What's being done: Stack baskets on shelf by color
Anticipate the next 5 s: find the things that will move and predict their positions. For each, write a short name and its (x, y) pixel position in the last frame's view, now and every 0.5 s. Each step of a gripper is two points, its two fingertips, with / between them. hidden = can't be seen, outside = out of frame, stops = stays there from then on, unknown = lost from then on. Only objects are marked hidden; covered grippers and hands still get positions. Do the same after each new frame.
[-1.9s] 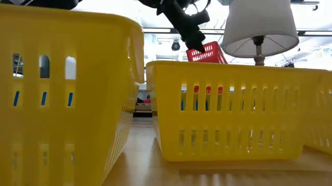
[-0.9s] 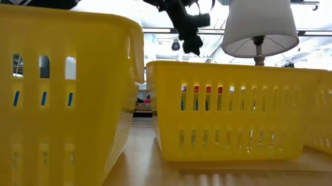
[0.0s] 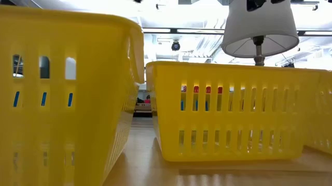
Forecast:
blue plastic basket: (220, 115) (220, 115) (220, 114) (220, 113) (220, 113) (189, 86) (157, 60) (167, 85) (171, 95) stops
robot's right gripper: outside (199, 1)/(199, 1) (217, 59)/(212, 67) (238, 94)/(226, 93) (234, 109)/(222, 105) (217, 86)/(216, 86) (167, 58)/(167, 58) (172, 85)/(172, 85) (181, 87)/(181, 87) (178, 87)/(178, 87) (178, 88)/(178, 88)

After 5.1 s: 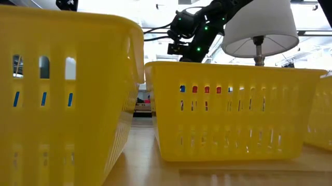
blue plastic basket: hidden hidden hidden hidden hidden hidden hidden (329, 90) (268, 77) (191, 61) (173, 76)
robot's right gripper: (178, 88)/(178, 88) (178, 89)/(179, 88) (194, 65)/(193, 68) (306, 71)/(293, 73) outside outside outside outside outside (177, 49)/(177, 49) (171, 72)/(171, 72)

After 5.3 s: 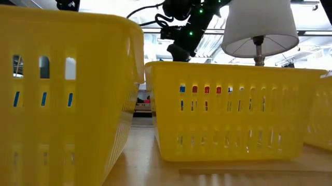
robot's right gripper: (173, 74)/(173, 74) (175, 76)/(175, 76) (176, 75)/(178, 72) (199, 67)/(198, 67) (228, 55)/(224, 55) (240, 26)/(234, 35) outside outside/(232, 0) outside/(232, 1) outside/(231, 6) outside/(231, 10)

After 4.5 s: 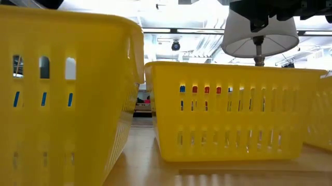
blue plastic basket: (49, 110) (49, 110) (49, 110) (52, 95) (112, 50) (164, 50) (169, 82) (170, 90) stops
robot's left gripper: outside outside (8, 102)/outside (18, 106)/(7, 109) (116, 26)/(116, 26) (168, 47)/(168, 47) (175, 68)/(175, 68) (175, 71)/(175, 71) (174, 70)/(175, 71) (173, 68)/(174, 72) (167, 33)/(169, 34)
robot's right gripper: outside/(231, 6) outside/(231, 10) (241, 1)/(231, 11) (241, 1)/(231, 11) (241, 1)/(231, 11) (241, 1)/(231, 11) (240, 4)/(231, 14) (238, 7)/(230, 16) stops

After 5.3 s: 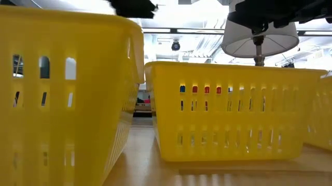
robot's left gripper: (156, 9)/(158, 3) (103, 20)/(99, 11) (113, 18)/(108, 9) (125, 21)/(122, 12) (126, 25)/(123, 17) (127, 21)/(123, 10) outside (159, 30)/(154, 18) (195, 75)/(197, 69) (192, 81)/(195, 74) (190, 82)/(193, 76)
robot's right gripper: (235, 10)/(228, 17) (219, 20)/(217, 28) (211, 34)/(211, 39) (208, 30)/(209, 36) (204, 49)/(206, 53) (198, 24)/(199, 32) (216, 21)/(214, 33) (221, 23)/(219, 34) (221, 27)/(220, 37) stops

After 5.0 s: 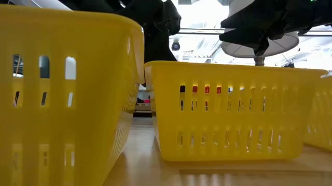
blue plastic basket: (171, 96) hidden hidden hidden hidden (171, 96) (171, 96) (175, 96) stops
blue plastic basket: (171, 94) hidden hidden hidden hidden (171, 94) (171, 94) (175, 94) stops
blue plastic basket: (171, 92) hidden hidden hidden hidden (171, 92) (171, 92) (175, 92) stops
yellow plastic basket: (232, 111) (232, 111) (232, 111) (225, 110) (186, 107) (133, 45) (131, 78) (137, 86) (135, 91) (132, 96) (132, 96)
yellow plastic basket: (62, 98) (62, 98) (62, 98) (58, 99) (41, 105) stops
robot's left gripper: (190, 82)/(193, 76) (186, 90)/(189, 85) (186, 92)/(188, 87) (187, 98)/(188, 95) (182, 76)/(182, 76) (141, 21)/(141, 21) (143, 59)/(143, 59) (150, 70)/(150, 70) (147, 68)/(147, 70) (150, 54)/(150, 55) (143, 37)/(136, 34)

